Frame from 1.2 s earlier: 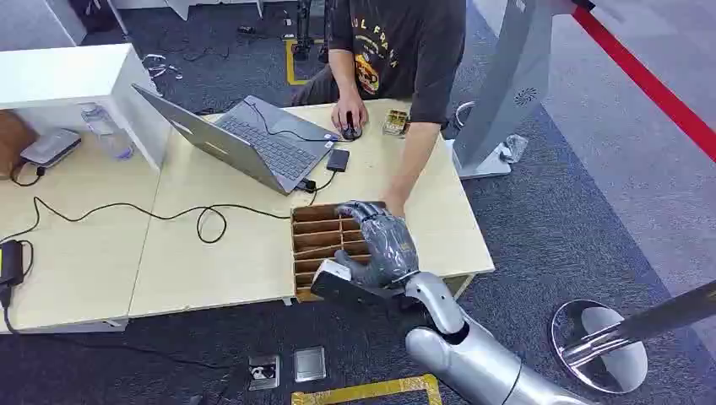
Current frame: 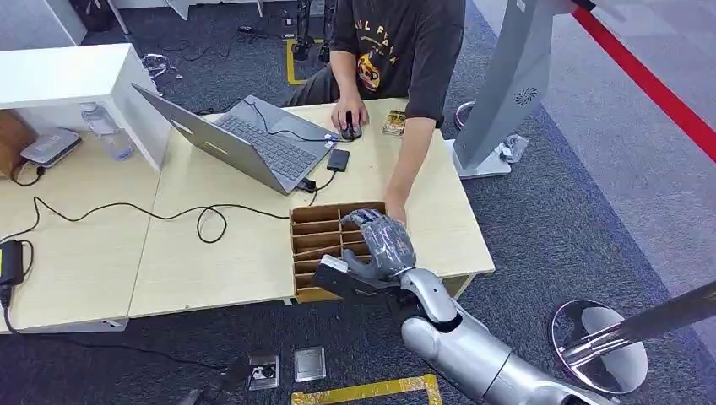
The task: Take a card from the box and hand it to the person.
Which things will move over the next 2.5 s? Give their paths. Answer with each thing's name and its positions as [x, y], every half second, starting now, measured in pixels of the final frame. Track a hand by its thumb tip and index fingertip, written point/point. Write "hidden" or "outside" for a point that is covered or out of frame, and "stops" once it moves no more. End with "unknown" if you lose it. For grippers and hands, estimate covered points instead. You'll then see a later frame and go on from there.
gray five-fingered robot hand: [345, 253]/[341, 220] [349, 254]/[344, 231] [354, 251]/[350, 240] [356, 246]/[354, 241] [360, 229]/[356, 223] [362, 213]/[357, 207]
human hand on the right: [383, 208]/[394, 233] [383, 209]/[394, 233] [384, 209]/[394, 234] [382, 207]/[394, 232] [374, 183]/[389, 213] [366, 162]/[385, 195]

